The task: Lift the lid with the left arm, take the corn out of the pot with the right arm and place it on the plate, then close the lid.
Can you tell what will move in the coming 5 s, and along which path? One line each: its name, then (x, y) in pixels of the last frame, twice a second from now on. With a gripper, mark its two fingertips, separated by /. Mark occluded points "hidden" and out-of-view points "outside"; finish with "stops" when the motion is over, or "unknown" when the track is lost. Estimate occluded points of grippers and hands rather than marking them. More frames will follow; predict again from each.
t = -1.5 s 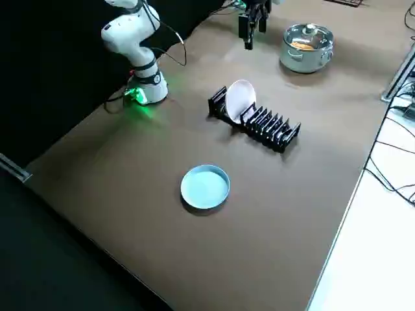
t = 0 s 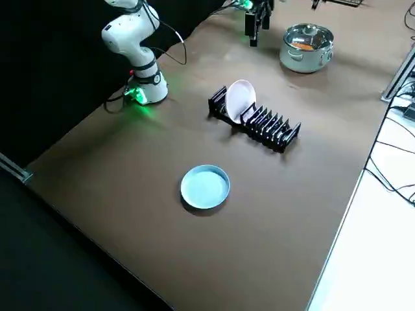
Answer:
left gripper: (254, 46)/(266, 29) (252, 49)/(265, 32) (250, 52)/(264, 35) (250, 53)/(264, 35) (250, 52)/(263, 34) (249, 52)/(262, 34) (250, 51)/(263, 34) (270, 43)/(279, 30) (289, 34)/(295, 26) (293, 40)/(299, 31) (298, 45)/(302, 37)
right gripper: (314, 9)/(324, 1) (310, 19)/(319, 11) (306, 28)/(314, 20) (306, 32)/(312, 25) (307, 32)/(312, 27) outside outside outside outside outside outside

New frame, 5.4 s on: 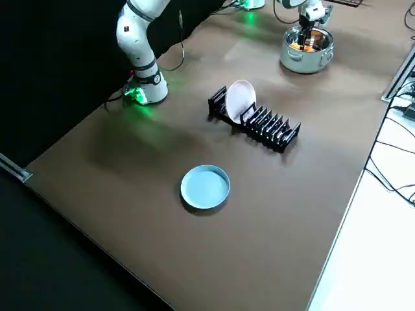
glass pot lid with knob: hidden hidden hidden hidden hidden hidden hidden (316, 24) (313, 31) (310, 37) (309, 37)
orange corn cob: (302, 48) (302, 48) (304, 46) (306, 42) (308, 39) (307, 46) (304, 56) (302, 67) (267, 112) (229, 157) (216, 170)
left gripper: (301, 49)/(305, 41) (298, 51)/(302, 44) (299, 50)/(303, 43) (301, 47)/(305, 40) (303, 44)/(307, 37) (302, 51)/(306, 43) (300, 63)/(305, 54) (298, 74)/(303, 65) (260, 119)/(266, 110) (220, 164)/(226, 155) (207, 177)/(212, 167)
right gripper: outside outside outside outside outside outside outside (315, 17)/(319, 12) (313, 24)/(316, 20) (310, 32)/(314, 27) (308, 31)/(313, 26)

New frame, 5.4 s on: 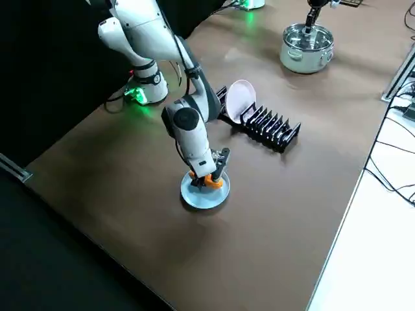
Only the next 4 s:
orange corn cob: (206, 179) (206, 183) (207, 187) stops
left gripper: (196, 187)/(202, 178) (198, 190)/(203, 180) (200, 193)/(205, 183) (203, 192)/(207, 181) (206, 182)/(211, 169) (246, 131)/(255, 113) (250, 102)/(261, 83) (252, 74)/(264, 56) (254, 46)/(267, 29)

